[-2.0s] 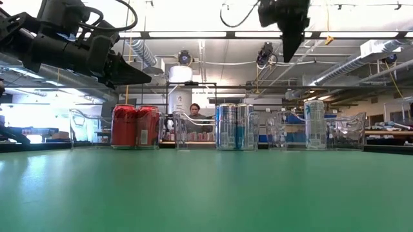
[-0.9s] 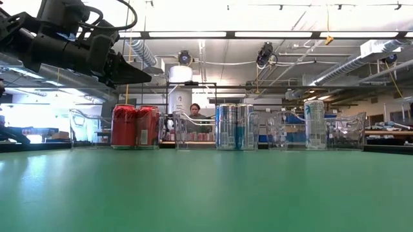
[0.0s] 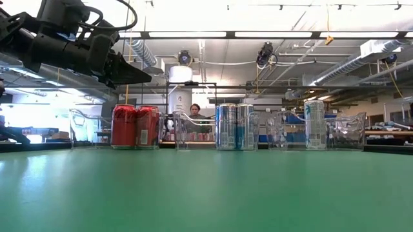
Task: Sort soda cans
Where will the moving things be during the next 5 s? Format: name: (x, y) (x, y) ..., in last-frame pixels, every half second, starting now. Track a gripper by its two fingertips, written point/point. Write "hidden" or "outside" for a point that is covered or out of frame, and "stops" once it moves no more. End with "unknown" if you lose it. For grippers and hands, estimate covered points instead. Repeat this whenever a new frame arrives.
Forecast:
white Celsius can with red band: hidden hidden hidden (376, 80) (313, 85) (289, 105) (289, 118) (289, 121) (289, 123) stops
robot's right gripper: outside outside outside (330, 45)/(331, 53) (283, 60)/(289, 60) (283, 93)/(287, 92) (283, 109)/(287, 107) (277, 110)/(283, 107) (282, 113)/(288, 110) (280, 113)/(287, 111) (283, 113)/(291, 110)

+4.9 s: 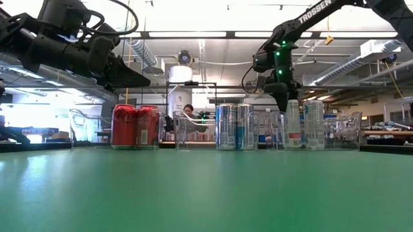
robot's left gripper: (150, 83)/(150, 83) (154, 68)/(154, 68) (160, 57)/(160, 57) (131, 28)/(130, 27) (27, 25)/(26, 25) outside outside outside outside outside outside
robot's right gripper: (282, 114)/(290, 112) (282, 113)/(290, 110) (282, 97)/(288, 95) (268, 53)/(272, 53) (236, 31)/(236, 32) (222, 41)/(222, 41) (215, 33)/(215, 33) stops

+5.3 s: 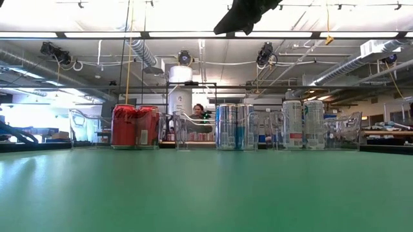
robot's right gripper: (214, 31)/(214, 31) (214, 30)/(214, 31) (214, 30)/(214, 31) (214, 30)/(214, 30) (214, 27)/(214, 29) (214, 27)/(214, 28) (214, 27)/(214, 28) (214, 27)/(214, 28) (214, 27)/(214, 28) (214, 27)/(214, 28) (202, 40)/(202, 41)

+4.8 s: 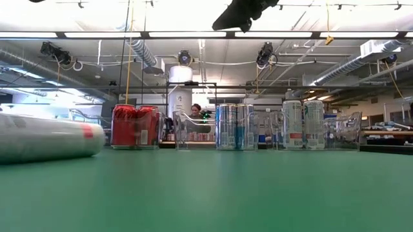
white Celsius can with red band: (45, 139) (75, 139) (130, 139) (172, 140) (178, 140) (166, 139) (165, 139) (199, 140) (176, 86) (215, 54) (279, 54)
robot's left gripper: outside outside outside (58, 20)/(58, 20) (53, 13)/(53, 13) (53, 14)/(53, 14) (53, 14)/(53, 14) (53, 15)/(53, 15) (56, 14)/(56, 14) outside outside
robot's right gripper: (213, 27)/(213, 28) (177, 58)/(176, 61) (160, 42)/(151, 54) (210, 110)/(179, 112) (173, 72)/(158, 85) (157, 57)/(136, 74) (145, 117)/(129, 118) (176, 174)/(151, 161) (125, 103)/(121, 98) (179, 58)/(180, 57) (248, 42)/(259, 42)

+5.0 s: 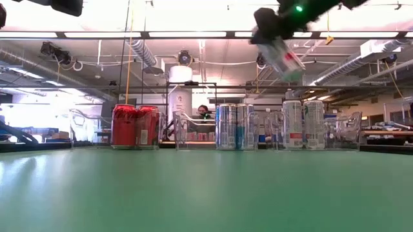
white Celsius can with red band: (279, 54) (318, 87) (322, 95) (319, 110) (317, 122) (319, 123) (322, 123) stops
robot's right gripper: (248, 42)/(259, 42) (300, 68)/(316, 68) (306, 76)/(321, 76) (303, 92)/(318, 91) (301, 99)/(319, 99) (299, 100)/(314, 98) (303, 100)/(320, 98) (299, 98)/(318, 96) (290, 90)/(310, 85) (289, 70)/(309, 66) (265, 36)/(273, 36)

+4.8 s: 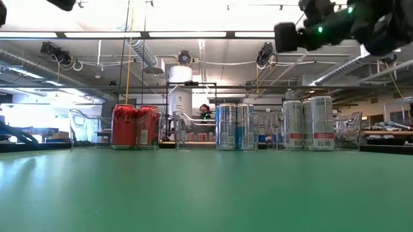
robot's right gripper: (279, 45)/(291, 44) (252, 27)/(261, 28) (247, 30)/(261, 32) (246, 29)/(260, 31) (246, 30)/(260, 32) (246, 29)/(260, 32) (246, 30)/(260, 32) (228, 10)/(235, 23) (149, 6)/(154, 18) outside/(100, 4) outside

